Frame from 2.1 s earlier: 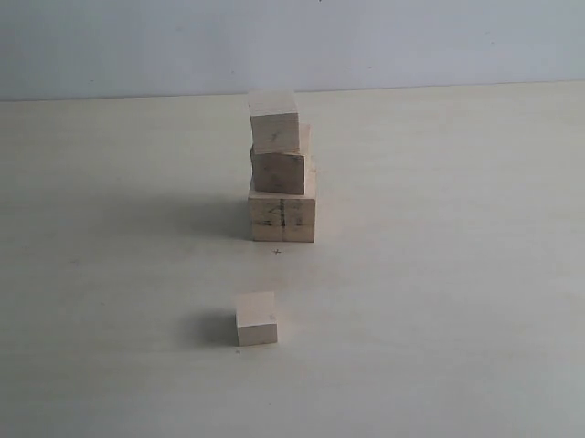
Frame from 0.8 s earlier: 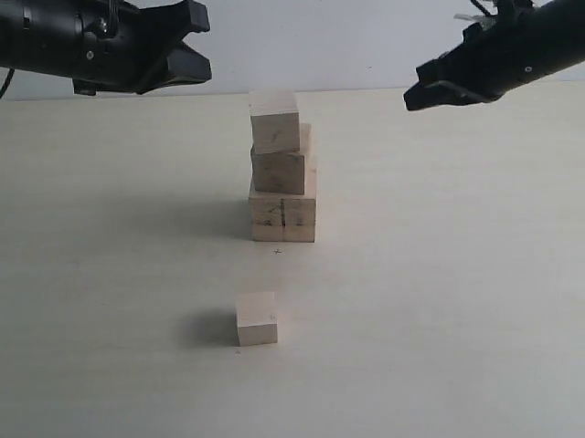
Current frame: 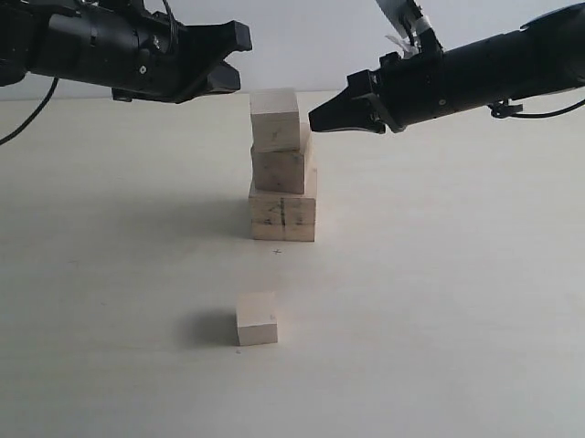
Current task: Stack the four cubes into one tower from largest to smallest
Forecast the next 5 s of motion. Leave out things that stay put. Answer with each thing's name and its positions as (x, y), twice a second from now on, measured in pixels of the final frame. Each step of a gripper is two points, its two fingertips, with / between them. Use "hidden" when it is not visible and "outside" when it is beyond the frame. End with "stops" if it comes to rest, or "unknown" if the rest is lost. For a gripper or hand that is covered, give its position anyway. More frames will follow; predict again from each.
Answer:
third-largest wooden cube: (275, 120) (275, 119) (279, 118) (287, 115) (291, 114) (286, 114) (289, 117) (292, 120) (287, 120) stops
robot's left gripper: (238, 81)/(239, 81) (244, 99)/(244, 99) (262, 93)/(263, 93) (268, 99)/(268, 98) (270, 101)/(271, 101) (266, 96)/(266, 96) (264, 102)/(264, 102) (264, 109)/(265, 109) (250, 87)/(250, 86) (257, 94)/(257, 94) (258, 96)/(258, 96)
robot's right gripper: (309, 123)/(309, 123) (299, 129)/(299, 129) (297, 136)/(297, 136) (308, 129)/(308, 130) (308, 129)/(308, 129) (306, 136)/(306, 136) (307, 131)/(307, 131) (320, 115)/(320, 115) (322, 131)/(322, 131) (309, 133)/(310, 133) (307, 127)/(308, 127)

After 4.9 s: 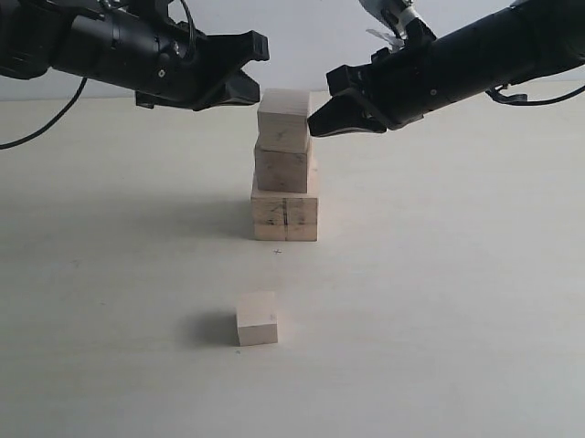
robot's left gripper: (258, 95)/(258, 94) (259, 101)/(259, 101) (265, 58)/(266, 57) (311, 116)/(312, 117) (307, 133)/(308, 133) (307, 151)/(308, 151) (301, 138)/(302, 138) (302, 143)/(303, 143) (304, 152)/(304, 152) (303, 147)/(304, 147) (306, 93)/(306, 93)
robot's right gripper: (308, 130)/(309, 130) (307, 124)/(307, 124) (328, 105)/(329, 105) (358, 108)/(358, 108) (358, 108)/(358, 108) (357, 110)/(357, 110) (355, 112)/(355, 112) (349, 122)/(349, 122) (338, 142)/(338, 142) (351, 105)/(351, 105) (350, 107)/(350, 107)

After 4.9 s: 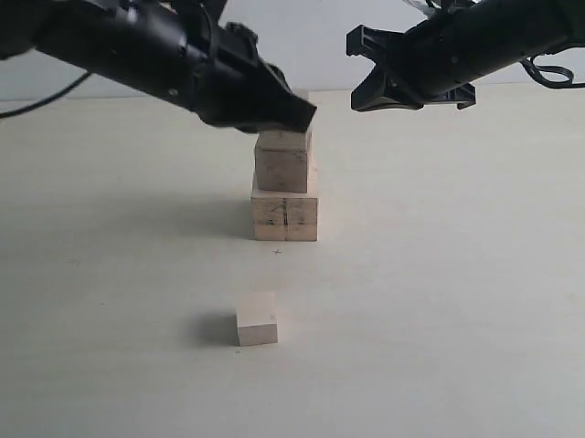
robot's left gripper: (312, 132)/(312, 132) (237, 79)/(238, 79) (195, 114)/(195, 114) (108, 98)/(108, 98) (174, 139)/(175, 139) (207, 151)/(208, 151) (217, 141)/(218, 141) (229, 162)/(229, 162) (249, 156)/(249, 156) (240, 154)/(240, 154) (255, 161)/(256, 161)
robot's right gripper: (351, 105)/(351, 105) (336, 136)/(336, 137) (325, 98)/(325, 98) (408, 93)/(408, 93) (321, 144)/(321, 144) (334, 133)/(334, 133) (320, 127)/(320, 127) (314, 146)/(315, 146) (306, 144)/(306, 144) (321, 165)/(321, 165) (332, 166)/(332, 166)

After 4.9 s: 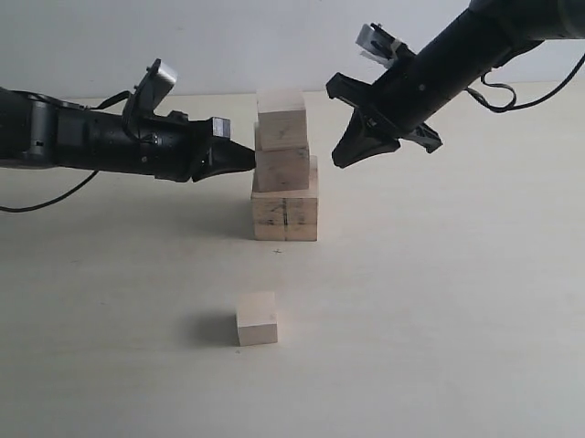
robot's left gripper: (254, 160)/(254, 159) (257, 146)/(257, 146) (213, 122)/(213, 122) (142, 139)/(142, 139) (127, 159)/(127, 159) (127, 169)/(127, 169) (127, 169)/(127, 169) (127, 169)/(127, 169) (127, 169)/(128, 169) (157, 163)/(157, 163) (220, 91)/(220, 91)
robot's right gripper: (335, 164)/(335, 164) (330, 170)/(330, 170) (339, 145)/(339, 145) (412, 104)/(412, 104) (306, 98)/(306, 98) (266, 143)/(266, 143) (267, 135)/(267, 135) (269, 142)/(269, 142) (278, 136)/(278, 136) (361, 160)/(361, 160) (321, 80)/(321, 80)

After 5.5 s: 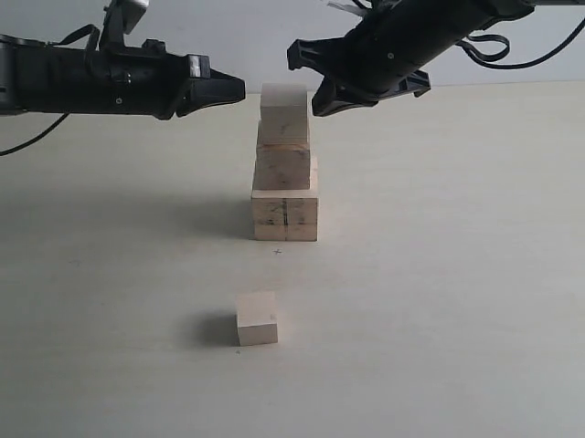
smallest wooden cube: (257, 318) (257, 318) (257, 318) (257, 318) (257, 318) (257, 318) (257, 318) (253, 309) (236, 274) (220, 239) (237, 121)
robot's left gripper: (245, 90)/(245, 89) (248, 91)/(248, 91) (220, 81)/(220, 81) outside outside outside outside outside outside outside outside
robot's right gripper: (315, 112)/(315, 112) (306, 112)/(306, 113) (325, 79)/(325, 79) (494, 111)/(494, 111) (384, 236)/(385, 236) (315, 278)/(316, 278) (253, 306)/(256, 292) (253, 344)/(244, 283) (258, 346)/(264, 309) (217, 272)/(247, 243) (219, 43)/(271, 32)

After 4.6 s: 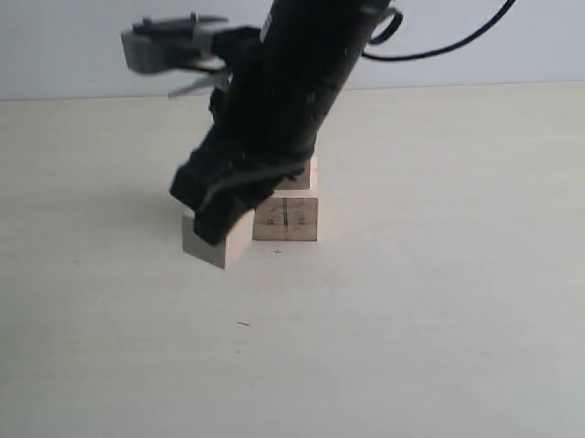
smallest wooden cube: (218, 235) (240, 104) (257, 43) (265, 52) (273, 60) (275, 63) (276, 64) (279, 62) (281, 60) (279, 59) (276, 59)
robot's right gripper: (205, 245)/(237, 218) (227, 26)/(279, 15) (234, 44)/(281, 47) (258, 42)/(304, 44) (250, 56)/(295, 61) (255, 55)/(300, 59) (252, 63)/(297, 67) (251, 37)/(297, 44) (258, 49)/(303, 53) (251, 64)/(295, 69) (249, 59)/(294, 65)

